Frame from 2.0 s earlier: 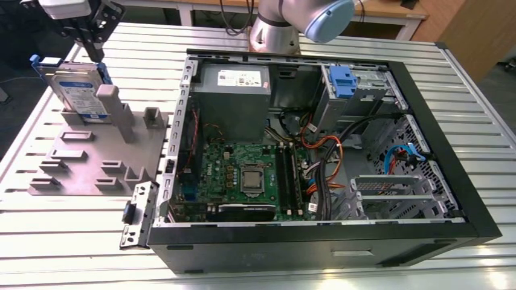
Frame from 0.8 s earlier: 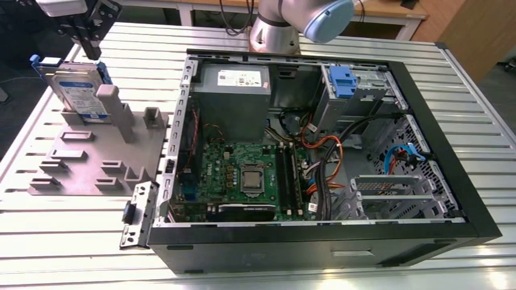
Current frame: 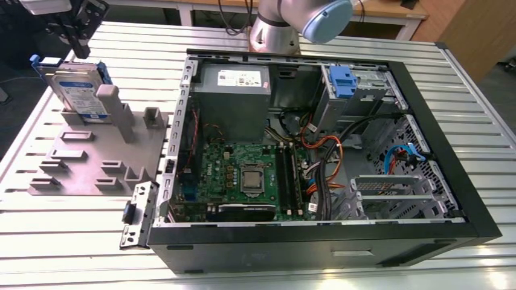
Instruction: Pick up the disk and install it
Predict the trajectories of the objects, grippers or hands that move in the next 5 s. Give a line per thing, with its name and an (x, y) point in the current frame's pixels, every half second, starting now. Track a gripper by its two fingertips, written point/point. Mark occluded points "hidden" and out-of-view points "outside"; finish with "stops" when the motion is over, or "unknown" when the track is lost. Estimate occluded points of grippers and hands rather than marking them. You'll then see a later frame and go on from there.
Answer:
gripper: (87, 58)/(87, 58) (68, 57)/(68, 57) (66, 57)/(65, 57) (65, 57)/(65, 57) (65, 57)/(64, 57) (63, 57)/(62, 57) (59, 57)/(59, 57) (57, 56)/(56, 56) (53, 56)/(53, 56) stops

